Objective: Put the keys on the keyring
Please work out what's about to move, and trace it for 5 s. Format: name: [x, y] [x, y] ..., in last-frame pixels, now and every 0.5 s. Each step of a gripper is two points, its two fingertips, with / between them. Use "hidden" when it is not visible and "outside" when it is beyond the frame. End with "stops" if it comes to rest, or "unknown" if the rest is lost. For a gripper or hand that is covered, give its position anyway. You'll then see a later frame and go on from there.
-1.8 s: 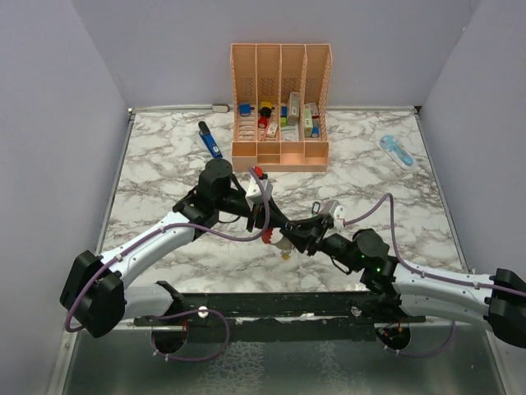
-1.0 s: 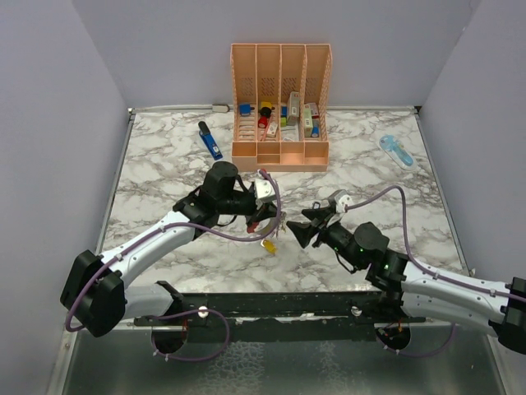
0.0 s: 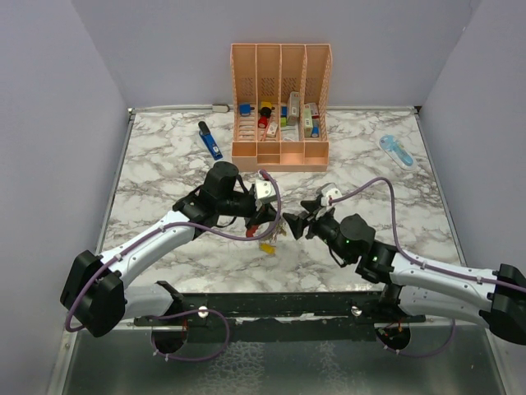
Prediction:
robot's right gripper: [284, 212]/[300, 201] [300, 207]/[317, 199] [305, 214]/[320, 209] [294, 217]/[311, 210] [277, 239]/[295, 216] [275, 232]/[289, 210] [273, 226]/[277, 218] [270, 227]/[271, 223] stops

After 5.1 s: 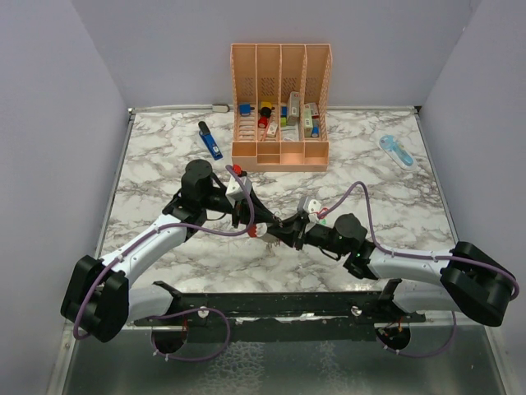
metal keyring with red handle: [265, 232] [265, 231] [265, 226] [252, 215] [249, 213] [248, 214] [248, 213] stops
key with yellow tag: [270, 248] [270, 245] [270, 245] [252, 227] [251, 227] [251, 227] [251, 227] [250, 227] hidden hidden hidden
key with blue tag: hidden hidden hidden [319, 230] [319, 230] [319, 230] [319, 230] [319, 230] [303, 224] [286, 220] [279, 218]
robot's left gripper: [277, 219]/[277, 220] [277, 217]/[277, 218] [277, 213]/[277, 214] [264, 205]/[264, 206] [262, 207]/[262, 208] [261, 209]/[261, 210] [262, 208]/[262, 208] [262, 207]/[262, 207] [260, 205]/[260, 205] [262, 203]/[262, 203] [263, 208]/[263, 209]
robot's right gripper: [267, 229]/[269, 225] [268, 228]/[269, 225] [267, 234]/[273, 221] [287, 206]/[302, 196] [303, 217]/[315, 214] [306, 226]/[316, 224] [308, 228]/[316, 226] [312, 225]/[314, 224] [307, 215]/[309, 214] [284, 211]/[285, 211] [273, 199]/[274, 199]

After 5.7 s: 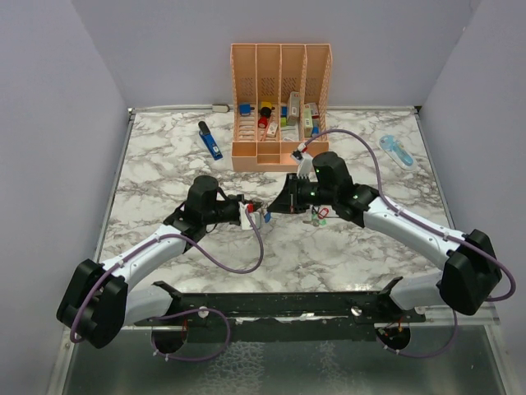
metal keyring with red handle: [250, 211] [249, 211] [249, 211] [249, 211] [249, 211] [251, 210] [252, 210] [252, 209] [254, 208] [258, 209] [262, 218]
key with yellow tag: hidden hidden hidden hidden hidden hidden hidden [248, 220] [254, 219] [259, 220] [263, 229]
robot's left gripper: [262, 204]/[262, 204] [263, 203]/[263, 204] [264, 204]/[264, 205] [264, 202]/[264, 203] [264, 201]/[264, 201] [265, 200]/[265, 201] [266, 200]/[267, 200] [267, 200]/[267, 201] [269, 197]/[269, 198] [271, 196]/[271, 197] [276, 212]/[276, 212]
robot's right gripper: [269, 209]/[270, 209] [268, 207]/[269, 207] [268, 203]/[269, 203] [269, 203]/[270, 203] [271, 203]/[272, 203] [273, 206]/[274, 206] [272, 206]/[273, 207] [270, 207]/[271, 207] [269, 208]/[271, 209] [278, 210]/[280, 212] [294, 201]/[300, 197]

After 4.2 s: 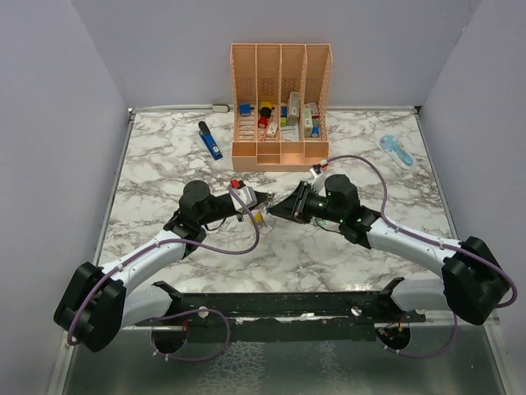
metal keyring with red handle: [255, 207] [260, 211] [264, 224] [265, 228] [265, 229] [265, 229] [266, 229] [265, 224] [266, 214] [270, 208] [276, 207]
key with yellow tag: [258, 219] [260, 221] [265, 234] [267, 240] [268, 241] [268, 241] [268, 241] [263, 238] [256, 235] [262, 228] [282, 221]
key with blue tag: [268, 210] [272, 214] [277, 228] [278, 232] [278, 233] [277, 233] [278, 234] [275, 229] [279, 215] [281, 206] [279, 205]
robot's left gripper: [270, 195]/[270, 196] [273, 201]/[273, 202] [276, 217]/[276, 218] [277, 221]/[277, 222] [277, 221]/[277, 222] [277, 222]/[277, 223] [277, 222]/[277, 223] [275, 216]/[275, 220] [270, 193]/[270, 200] [273, 178]/[274, 184] [275, 192]/[275, 197]
robot's right gripper: [270, 211]/[272, 212] [285, 199]/[290, 198] [289, 205]/[295, 202] [282, 219]/[286, 217] [279, 218]/[281, 217] [276, 219]/[278, 218] [275, 221]/[275, 221] [277, 219]/[277, 219] [281, 201]/[281, 202] [287, 194]/[287, 195] [284, 190]/[284, 191]

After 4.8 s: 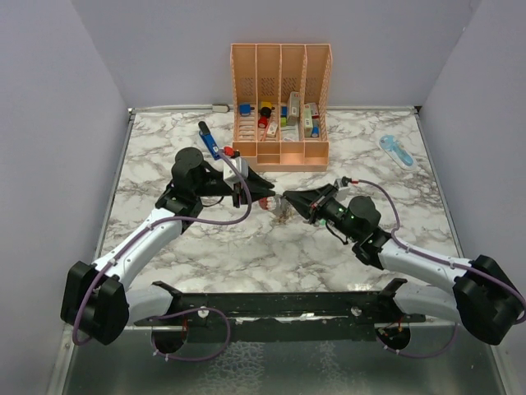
metal keyring with red handle: [275, 207] [278, 207] [281, 208] [280, 208] [276, 209] [274, 210] [279, 207] [279, 204] [274, 212] stops
key with yellow tag: [279, 221] [286, 222] [292, 223] [291, 225] [282, 228] [278, 226] [289, 220] [278, 219] [267, 233] [276, 238] [278, 233]
robot's left gripper: [275, 187]/[275, 192] [275, 194]/[275, 200] [275, 193]/[276, 201] [276, 189]/[276, 197] [277, 196]/[277, 197] [275, 198]/[275, 199] [274, 196]/[274, 198] [272, 190]/[273, 202] [274, 189]/[272, 206] [275, 194]/[273, 210] [275, 202]/[274, 206]
robot's right gripper: [285, 193]/[285, 194] [284, 190]/[284, 191] [282, 190]/[282, 191] [282, 191]/[281, 192] [282, 190]/[281, 191] [279, 192]/[278, 193] [279, 194]/[278, 195] [279, 193]/[278, 194] [278, 196]/[278, 197] stops

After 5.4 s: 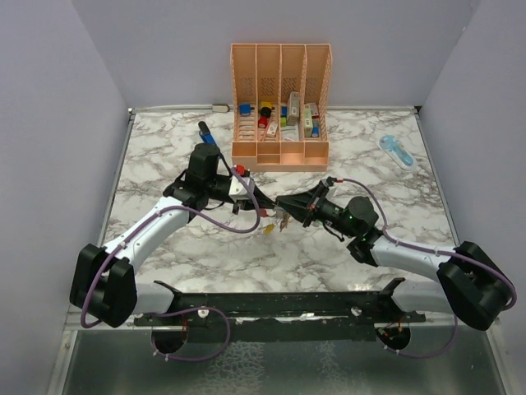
metal keyring with red handle: [275, 212] [277, 200] [279, 190] [284, 183] [288, 176] [293, 174] [296, 171] [297, 176] [294, 175] [289, 167] [280, 200]
key with yellow tag: [270, 228] [290, 204] hidden hidden hidden hidden [316, 174] [316, 180] hidden hidden [286, 233]
robot's left gripper: [275, 205]/[275, 206] [273, 203]/[273, 203] [276, 202]/[276, 203] [278, 199]/[278, 200] [281, 193]/[281, 194] [283, 190]/[283, 190] [286, 185]/[286, 185] [284, 192]/[284, 192] [285, 191]/[285, 192] [282, 184]/[282, 184] [267, 216]/[267, 217]
robot's right gripper: [276, 199]/[276, 200] [277, 202]/[277, 203] [278, 203]/[278, 204] [281, 203]/[280, 204] [282, 198]/[281, 199] [284, 196]/[284, 197] [286, 191]/[286, 192] [286, 199]/[286, 201] [287, 200]/[287, 202] [285, 178]/[288, 196] [308, 165]/[330, 164]

